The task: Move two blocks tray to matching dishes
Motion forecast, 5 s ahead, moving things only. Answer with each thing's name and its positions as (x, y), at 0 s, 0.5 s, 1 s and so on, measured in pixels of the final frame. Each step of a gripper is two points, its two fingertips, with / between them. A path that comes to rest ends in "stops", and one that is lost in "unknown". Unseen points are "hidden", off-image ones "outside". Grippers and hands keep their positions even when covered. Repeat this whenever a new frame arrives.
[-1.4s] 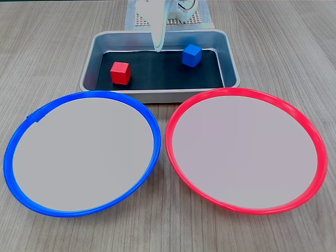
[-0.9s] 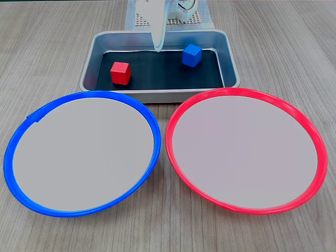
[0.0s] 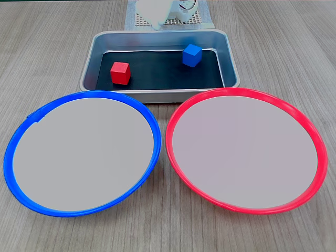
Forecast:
blue cube: (192, 56) (192, 56) (190, 51) (138, 80) (94, 137) (87, 161) stops
red cube: (121, 73) (121, 73) (121, 73) (121, 73) (121, 73) (121, 73) (121, 73) (122, 70) (204, 75) (243, 138) (259, 163)
white gripper: (157, 29)/(155, 25) (173, 42)/(185, 46) (181, 46)/(200, 55) (130, 75)/(146, 83) (94, 95)/(107, 101) (102, 63)/(114, 65) (109, 65)/(134, 69) (113, 67)/(135, 72) (184, 62)/(210, 67) (199, 69)/(212, 67) (178, 58)/(181, 52)

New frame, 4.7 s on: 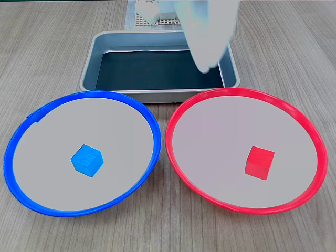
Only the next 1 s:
white gripper: (205, 72)/(213, 67) (160, 48)/(160, 43) (164, 51)/(164, 47)

